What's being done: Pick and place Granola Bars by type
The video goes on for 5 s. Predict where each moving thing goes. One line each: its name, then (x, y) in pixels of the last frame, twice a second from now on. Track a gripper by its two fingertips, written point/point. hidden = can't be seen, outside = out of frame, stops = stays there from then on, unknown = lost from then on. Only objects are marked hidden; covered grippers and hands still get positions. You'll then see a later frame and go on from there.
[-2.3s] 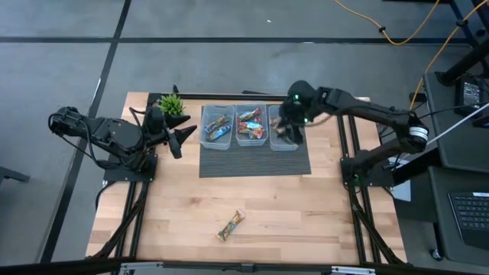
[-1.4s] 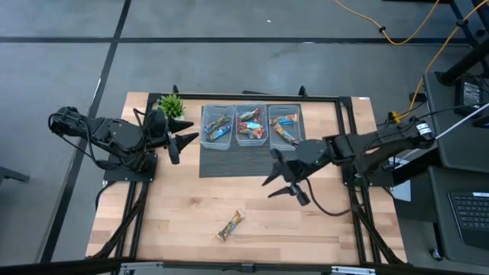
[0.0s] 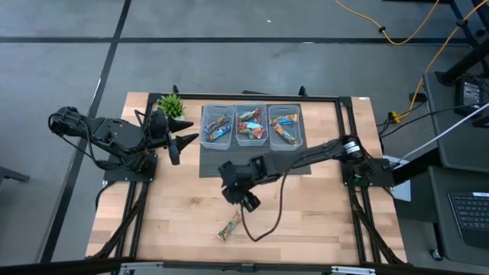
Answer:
gold and green wrapped granola bar: (231, 225) (230, 225) (230, 224) (231, 217) (238, 186) (252, 157) (268, 128) (283, 100) (281, 122) (285, 130) (286, 131)
robot's right gripper: (232, 202)/(223, 188) (239, 221)/(230, 209) (239, 230)/(229, 219) (234, 218)/(232, 216) (243, 190)/(242, 188) (262, 145)/(262, 141) (282, 112)/(282, 109) (291, 92)/(292, 89) (290, 119)/(291, 117) (286, 122)/(289, 117) (285, 121)/(289, 114)

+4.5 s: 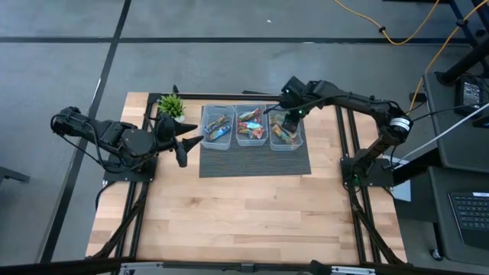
robot's left gripper: (199, 127)/(204, 136) (196, 125)/(201, 134) (161, 99)/(165, 108) (165, 130)/(161, 138) (182, 139)/(179, 147) (193, 138)/(194, 143) (196, 143)/(197, 148) (196, 144)/(197, 149) (196, 143)/(197, 148) (192, 136)/(193, 142) (192, 135)/(192, 141)
robot's right gripper: (286, 122)/(289, 117) (285, 121)/(289, 114) (330, 100)/(336, 93) (327, 105)/(333, 98) (318, 106)/(324, 98) (316, 111)/(321, 103) (316, 113)/(321, 104) (316, 113)/(321, 104) (314, 116)/(318, 107) (310, 137)/(312, 129) (307, 165)/(305, 157)

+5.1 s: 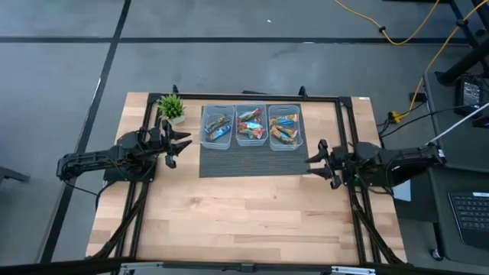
robot's left gripper: (192, 135)/(192, 141) (192, 135)/(192, 141) (192, 135)/(192, 141) (192, 135)/(192, 141) (192, 135)/(192, 141) (193, 138)/(194, 143) (198, 151)/(198, 156) (198, 159)/(197, 164) stops
robot's right gripper: (307, 170)/(304, 161) (305, 164)/(304, 157) (304, 158)/(305, 150) (306, 149)/(307, 142) (306, 155)/(307, 147) stops

